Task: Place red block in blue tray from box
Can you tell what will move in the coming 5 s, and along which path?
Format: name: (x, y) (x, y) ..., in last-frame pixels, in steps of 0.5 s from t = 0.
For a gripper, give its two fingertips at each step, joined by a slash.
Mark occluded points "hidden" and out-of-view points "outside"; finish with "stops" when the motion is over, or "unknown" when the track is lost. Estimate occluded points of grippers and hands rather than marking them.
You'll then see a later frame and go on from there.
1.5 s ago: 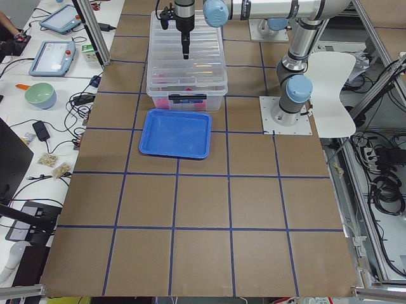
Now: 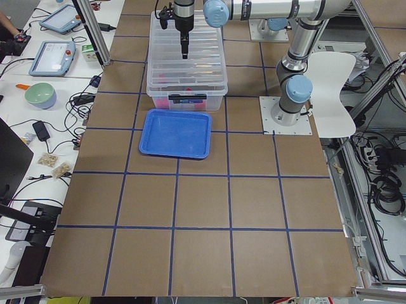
clear plastic box lid: (187, 49) (187, 46) (187, 40) (186, 33) (186, 30) (186, 27) (186, 24) stops
robot's left gripper: (185, 59)/(185, 46) (185, 59)/(185, 46) (185, 59)/(185, 46) (185, 59)/(185, 46) (185, 59)/(185, 47) (185, 61)/(185, 49) (186, 73)/(183, 59) (189, 79)/(180, 67) (193, 85)/(183, 75) (197, 88)/(187, 79) (194, 92)/(185, 82)
robot's right gripper: (184, 14)/(186, 5) (184, 14)/(185, 5) (184, 9)/(185, 1) (183, 5)/outside (184, 1)/outside outside outside outside outside outside outside

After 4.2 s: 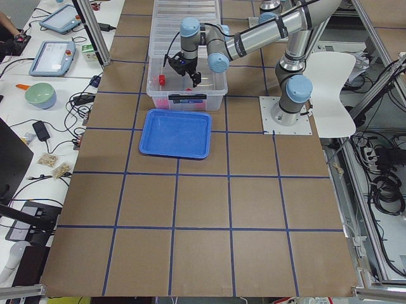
red block: (188, 91) (188, 91) (188, 91) (188, 90) (187, 90) (186, 89) (181, 89) (174, 88) (168, 91) (170, 108) (172, 125)
robot's left gripper: (195, 87)/(185, 77) (197, 89)/(187, 80) (194, 93)/(185, 84) (195, 96)/(186, 86) (193, 98)/(185, 89) (189, 95)/(185, 91) (183, 85)/(180, 81) (178, 80)/(175, 75) (172, 98)/(169, 92) (170, 123)/(169, 117) (171, 135)/(171, 129)

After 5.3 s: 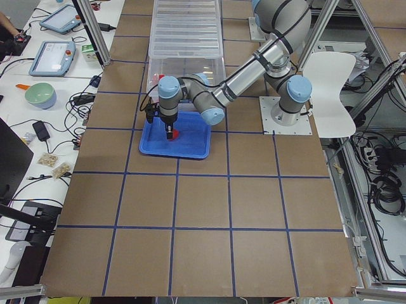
clear plastic box lid: (186, 22) (186, 26) (186, 29) (186, 36) (187, 41) (187, 46) (187, 49) stops
robot's left gripper: (170, 137)/(169, 126) (166, 115)/(165, 98) (170, 73)/(169, 59) (182, 59)/(180, 46) (186, 55)/(183, 42) (187, 50)/(189, 38) stops
robot's right gripper: outside outside (193, 1)/outside (192, 7)/outside (192, 11)/(194, 3) (193, 13)/(194, 5) (192, 13)/(194, 6) (191, 8)/(193, 0) outside outside outside

